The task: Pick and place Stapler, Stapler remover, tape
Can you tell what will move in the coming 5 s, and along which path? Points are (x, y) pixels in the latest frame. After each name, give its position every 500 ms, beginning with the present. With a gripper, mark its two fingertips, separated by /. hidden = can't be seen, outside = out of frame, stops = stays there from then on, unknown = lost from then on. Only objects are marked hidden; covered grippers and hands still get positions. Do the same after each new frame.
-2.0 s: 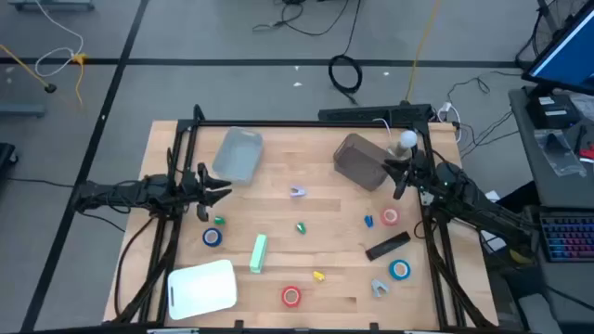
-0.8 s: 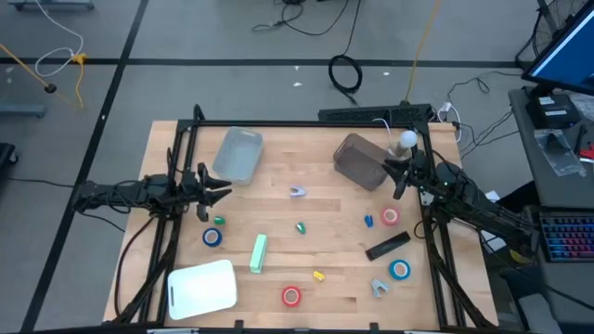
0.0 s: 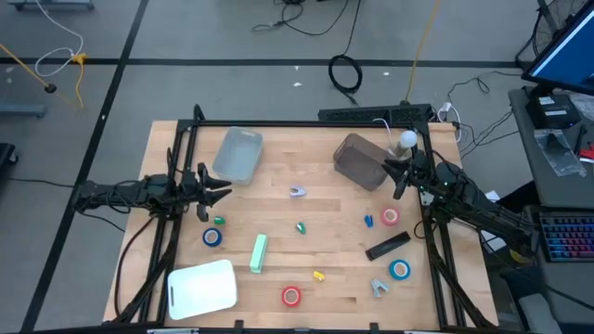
robot's right gripper: (382, 165)/(384, 162) (382, 165)/(384, 162) (382, 165)/(384, 162) (382, 165)/(384, 161) (383, 162)/(385, 159) (382, 163)/(384, 160) (383, 170)/(384, 166) (400, 192)/(402, 189) (411, 206)/(414, 203) (406, 206)/(409, 204) (390, 205)/(399, 203)

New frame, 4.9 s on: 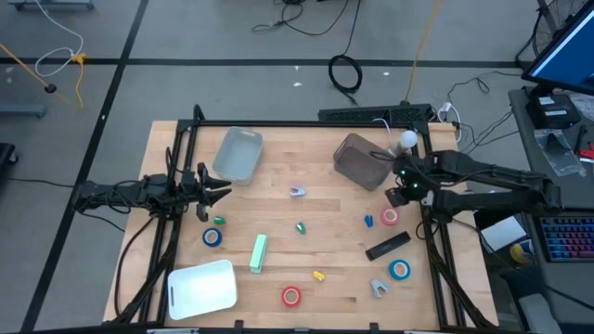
pink tape roll: (390, 216) (390, 216) (390, 216) (390, 216) (390, 216) (390, 216) (385, 219) (362, 199) (342, 179) (325, 182) (312, 186)
robot's left gripper: (231, 184)/(232, 191) (232, 185)/(232, 191) (232, 185)/(232, 191) (232, 185)/(232, 191) (232, 185)/(232, 192) (232, 185)/(232, 192) (230, 182)/(230, 189) (224, 176)/(223, 182) (223, 175)/(221, 180) (232, 177)/(231, 183) (247, 177)/(247, 183)
robot's right gripper: (395, 204)/(403, 202) (386, 215)/(395, 214) (386, 218)/(396, 219) (379, 215)/(388, 215) (378, 218)/(388, 217) (380, 217)/(386, 216) (381, 222)/(383, 222) (356, 196)/(356, 196) (341, 177)/(341, 177) (325, 182)/(324, 182) (299, 183)/(298, 183)

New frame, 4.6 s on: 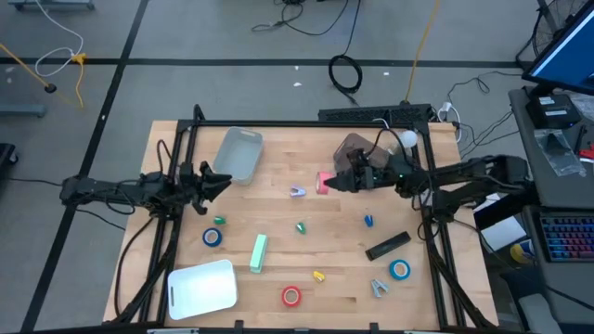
pink tape roll: (323, 183) (311, 186) (298, 190) (286, 193) (287, 197) (286, 197) (286, 197) (286, 197) (280, 196) (265, 193) (249, 205)
robot's left gripper: (233, 178)/(232, 183) (250, 177)/(250, 184) (273, 184)/(273, 191) (283, 186)/(284, 192) (283, 189)/(284, 196) (283, 187)/(284, 193) (283, 182)/(284, 192) (284, 189)/(284, 190) (284, 189)/(284, 190) (261, 183)/(261, 184) (243, 203)/(244, 203)
robot's right gripper: (322, 181)/(321, 181) (295, 184)/(294, 184) (285, 191)/(285, 191) (285, 197)/(285, 196) (287, 202)/(287, 202) (287, 202)/(287, 202) (288, 203)/(287, 203) (287, 202)/(286, 201) (288, 203)/(286, 202) (295, 211)/(293, 210) (298, 195)/(298, 195)

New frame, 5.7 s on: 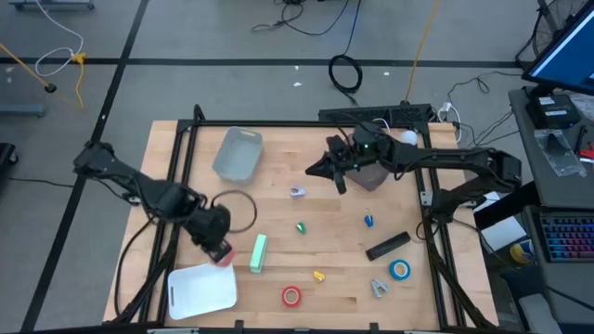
pink tape roll: (223, 256) hidden hidden hidden hidden hidden (188, 286) stops
robot's left gripper: (212, 255)/(213, 256) (180, 276)/(181, 276) (179, 278)/(180, 279) (179, 279)/(179, 281) (179, 277)/(179, 282) (184, 275)/(185, 281) (230, 223)/(233, 228) (248, 207)/(251, 212) (255, 203)/(256, 210) (263, 204)/(263, 211) (263, 204)/(263, 210)
robot's right gripper: (306, 172)/(306, 172) (307, 171)/(307, 171) (306, 169)/(306, 169) (306, 169)/(306, 169) (306, 169)/(306, 169) (306, 169)/(306, 169) (313, 186)/(313, 186) (343, 214)/(342, 214) (381, 245)/(381, 245) (408, 260)/(408, 260) (409, 265)/(411, 264)

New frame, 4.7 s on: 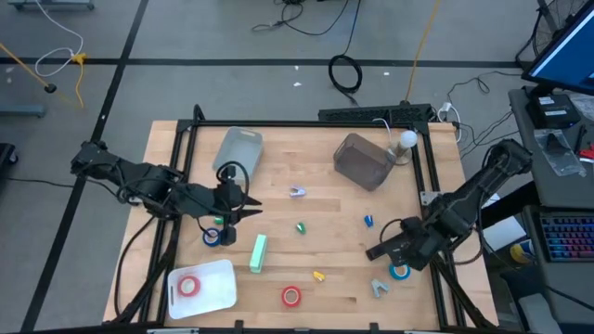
light blue tape roll: (399, 269) (399, 269) (399, 269) (399, 269) (398, 269) (399, 279) (355, 254) (334, 212) (336, 210) stops
robot's left gripper: (263, 204)/(263, 210) (263, 203)/(263, 210) (262, 204)/(262, 211) (263, 203)/(263, 209) (263, 203)/(263, 209) (263, 207)/(262, 214) (273, 216)/(272, 222) (290, 220)/(289, 226) (320, 213)/(320, 218) (321, 210)/(323, 215) (328, 208)/(329, 212)
robot's right gripper: (412, 263)/(412, 263) (407, 265)/(412, 264) (406, 272)/(416, 270) (403, 270)/(413, 269) (407, 269)/(409, 269) (406, 281)/(408, 281) (356, 253)/(357, 253) (335, 208)/(336, 207) (333, 205)/(334, 204) (338, 202)/(339, 201) (338, 202)/(339, 201)

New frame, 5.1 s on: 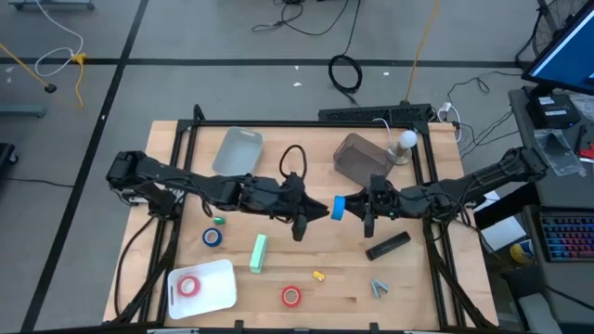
light blue tape roll: (338, 208) (341, 210) (340, 211) (338, 208) (335, 208) (336, 208) (336, 207) (334, 204) (335, 205) (333, 207) (320, 207)
robot's left gripper: (328, 207)/(330, 212) (337, 213)/(338, 217) (336, 217)/(336, 222) (338, 214)/(338, 218) (335, 212)/(336, 217) (335, 213)/(336, 218) (334, 210)/(335, 220) (337, 208)/(339, 218) (339, 211)/(339, 213) (338, 212)/(338, 214) (327, 215)/(328, 217)
robot's right gripper: (338, 202)/(339, 200) (338, 202)/(339, 201) (338, 203)/(338, 201) (335, 200)/(335, 198) (334, 200)/(334, 199) (335, 202)/(335, 200) (335, 202)/(335, 200) (333, 198)/(334, 197) (333, 199)/(334, 197) (333, 201)/(334, 198) (338, 223)/(338, 218)

